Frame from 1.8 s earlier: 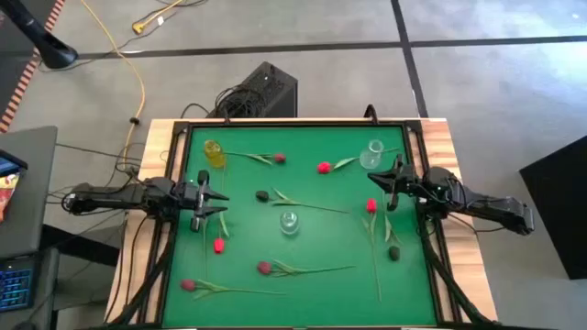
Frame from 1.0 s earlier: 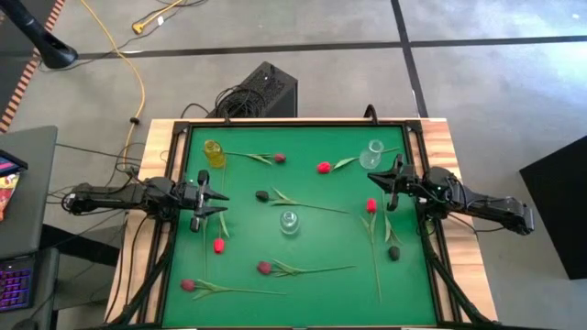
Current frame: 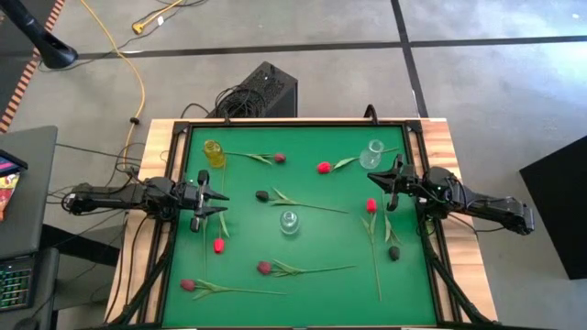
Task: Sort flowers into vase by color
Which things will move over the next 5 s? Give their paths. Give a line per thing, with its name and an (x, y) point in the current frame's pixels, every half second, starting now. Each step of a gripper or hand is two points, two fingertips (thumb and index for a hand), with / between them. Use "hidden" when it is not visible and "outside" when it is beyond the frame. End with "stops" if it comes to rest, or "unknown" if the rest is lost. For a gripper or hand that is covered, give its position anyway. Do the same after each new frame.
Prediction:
robot's left gripper: (229, 202)/(228, 209) (229, 201)/(228, 209) (229, 193)/(229, 200) (226, 180)/(226, 186) (234, 174)/(236, 180) (254, 173)/(255, 180) (262, 173)/(263, 183) (261, 172)/(263, 186) stops
robot's right gripper: (368, 176)/(368, 175) (368, 176)/(368, 175) (368, 176)/(368, 175) (368, 176)/(368, 175) (372, 169)/(372, 167) (367, 171)/(368, 169) (364, 185)/(365, 183) (363, 224)/(370, 220) (368, 244)/(376, 240) (369, 249)/(378, 243) (371, 252)/(381, 247)

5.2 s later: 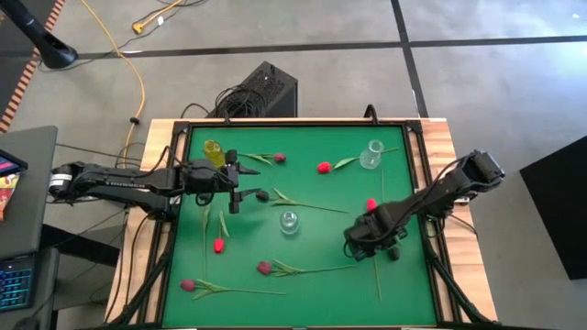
bright red tulip: (372, 247) (372, 247) (372, 247) (362, 237) (361, 189) (389, 136) (396, 115) (391, 120) (386, 124) stops
robot's left gripper: (260, 174)/(261, 189) (260, 175)/(261, 189) (260, 174)/(261, 189) (260, 174)/(261, 188) (260, 174)/(262, 188) (258, 167)/(261, 180) stops
robot's right gripper: (371, 254)/(382, 250) (369, 253)/(379, 249) (369, 248)/(376, 246) (362, 239)/(363, 239) (357, 194)/(357, 194) (390, 139)/(390, 139) (395, 116)/(395, 116) (388, 116)/(389, 116) (384, 123)/(387, 122) (380, 138)/(388, 134) (390, 165)/(396, 156)

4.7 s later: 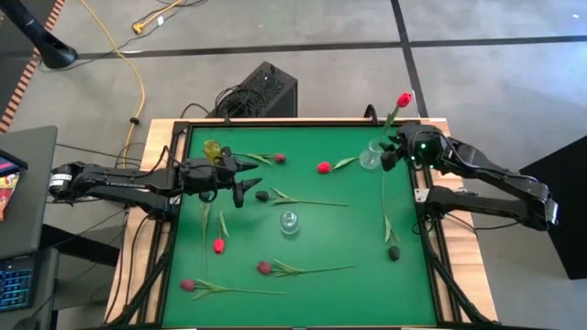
human hand: outside outside outside outside outside outside outside (394, 308)/(411, 295) (377, 308)/(393, 293) outside (361, 324)/(370, 305)
robot's right gripper: (379, 145)/(388, 138) (391, 173)/(396, 164) (395, 167)/(399, 157) (404, 154)/(409, 146) (393, 147)/(400, 142) (394, 141)/(400, 134) (371, 92)/(378, 86) (353, 69)/(361, 66) (343, 104)/(350, 100) (338, 129)/(341, 120) (334, 144)/(335, 133)

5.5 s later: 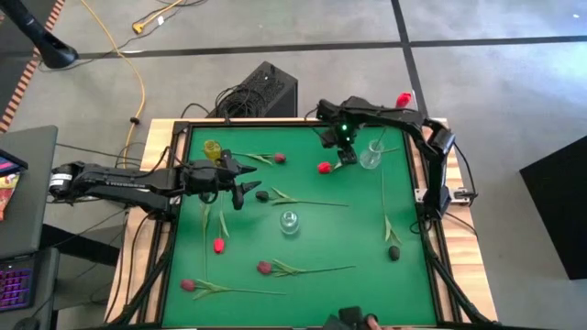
bright red tulip: (357, 159) (357, 159) (355, 158) (351, 156) (328, 133) (349, 112) (376, 105) (385, 113) (381, 118) (379, 129) (382, 134)
robot's right gripper: (342, 160)/(340, 149) (348, 165)/(346, 154) (349, 168)/(347, 158) (340, 162)/(340, 161) (315, 136)/(315, 135) (330, 96)/(331, 96) (373, 106)/(373, 105) (386, 106)/(387, 105) (379, 111)/(379, 111) (377, 121)/(380, 119) (382, 132)/(390, 125)

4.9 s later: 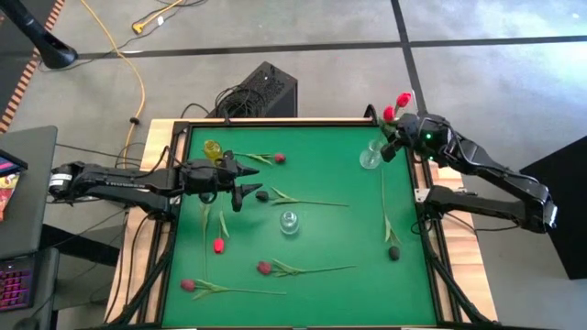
bright red tulip: (222, 208) (222, 208) (222, 208) (222, 208) (222, 208) (222, 208) (222, 207) (223, 205) (253, 188) (282, 178) (286, 175)
robot's left gripper: (259, 173)/(262, 185) (259, 173)/(262, 184) (256, 185)/(258, 196) (231, 208)/(238, 213) (219, 204)/(226, 208) (217, 205)/(224, 210) (219, 206)/(226, 211) (228, 206)/(229, 206) (261, 187)/(261, 187) (285, 176)/(285, 176) (288, 174)/(288, 174)
robot's right gripper: (380, 129)/(386, 123) (392, 139)/(402, 130) (386, 157)/(392, 148) (375, 187)/(377, 176) (372, 210)/(370, 197) (368, 209)/(367, 195) (366, 210)/(366, 196) (366, 209)/(365, 195) (354, 208)/(350, 193) (331, 192)/(325, 181) (301, 170)/(295, 165)

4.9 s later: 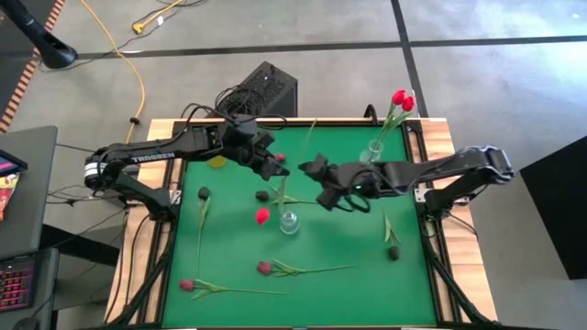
bright red tulip: (286, 175) (286, 175) (285, 172) (293, 187) (339, 162) (377, 139) (378, 131) (377, 129) (371, 135) stops
robot's left gripper: (288, 174)/(288, 174) (288, 173)/(288, 173) (287, 169)/(287, 169) (283, 155)/(285, 160) (268, 135)/(271, 143) (271, 143)/(273, 151) (271, 147)/(273, 155) (271, 147)/(273, 155) (271, 148)/(273, 156) (271, 155)/(272, 163) (272, 188)/(270, 198)
robot's right gripper: (306, 173)/(300, 166) (291, 168)/(286, 165) (290, 165)/(290, 164) (297, 179)/(297, 179) (342, 170)/(342, 170) (374, 133)/(374, 133) (376, 129)/(376, 129) (375, 132)/(376, 131) (375, 134)/(381, 129) (376, 150)/(384, 141) (367, 181)/(369, 170)

